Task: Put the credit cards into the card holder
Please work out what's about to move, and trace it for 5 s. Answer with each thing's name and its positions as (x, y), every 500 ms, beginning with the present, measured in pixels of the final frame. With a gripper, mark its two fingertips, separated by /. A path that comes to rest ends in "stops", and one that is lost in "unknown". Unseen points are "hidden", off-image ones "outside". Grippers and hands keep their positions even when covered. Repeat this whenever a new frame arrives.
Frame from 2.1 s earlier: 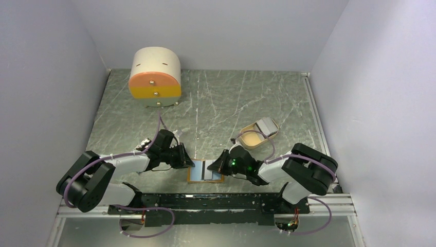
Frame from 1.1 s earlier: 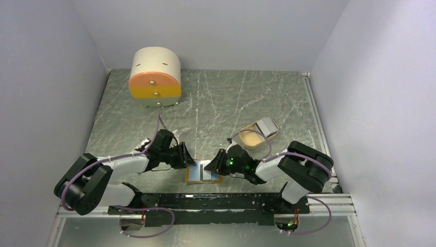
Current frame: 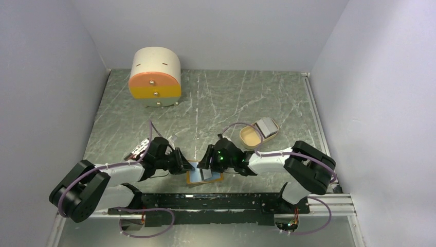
robot's right gripper: (198, 166)/(206, 168) (203, 165)/(213, 166) (205, 165)/(215, 166) (204, 166)/(214, 166) (201, 167)/(213, 166) (197, 169)/(208, 168) (200, 171)/(212, 169) (201, 172)/(212, 170) (198, 174)/(208, 172) (199, 174)/(210, 171) (206, 164)/(218, 161)

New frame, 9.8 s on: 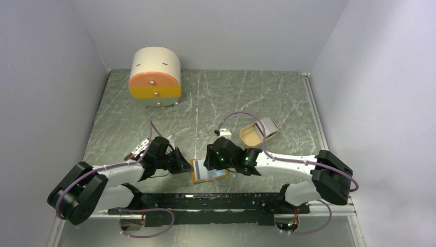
robot's right gripper: (204, 164)/(214, 162) (196, 167)/(206, 165) (197, 166)/(207, 165) (202, 165)/(205, 165) (204, 166)/(208, 166) (209, 142)/(221, 140) (241, 131)/(256, 128) (255, 130)/(269, 125) (256, 131)/(268, 126) stops

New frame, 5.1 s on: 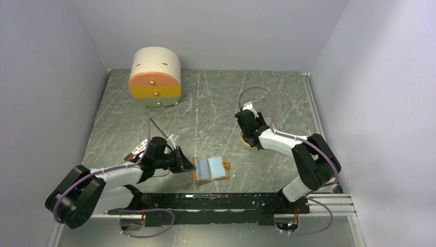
robot's right gripper: (260, 130)/(267, 127) (261, 128)/(264, 128) (261, 128)/(264, 127) (258, 129)/(267, 126) (253, 128)/(263, 124) (260, 130)/(270, 126) (262, 128)/(268, 125) (263, 127)/(267, 125) (264, 126)/(265, 125) (262, 125)/(262, 125) (255, 118)/(255, 118)

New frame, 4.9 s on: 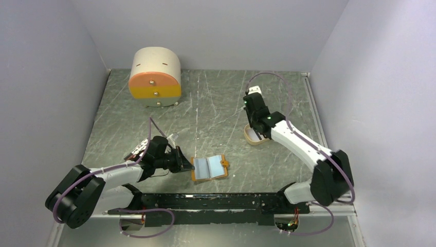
grey credit card with black stripe: hidden (227, 136) (215, 155) (213, 164) (216, 164) stops
robot's right gripper: (257, 119)/(257, 119) (227, 134)/(227, 134) (206, 158)/(206, 158) (209, 164)/(209, 164) (213, 164)/(213, 164) stops

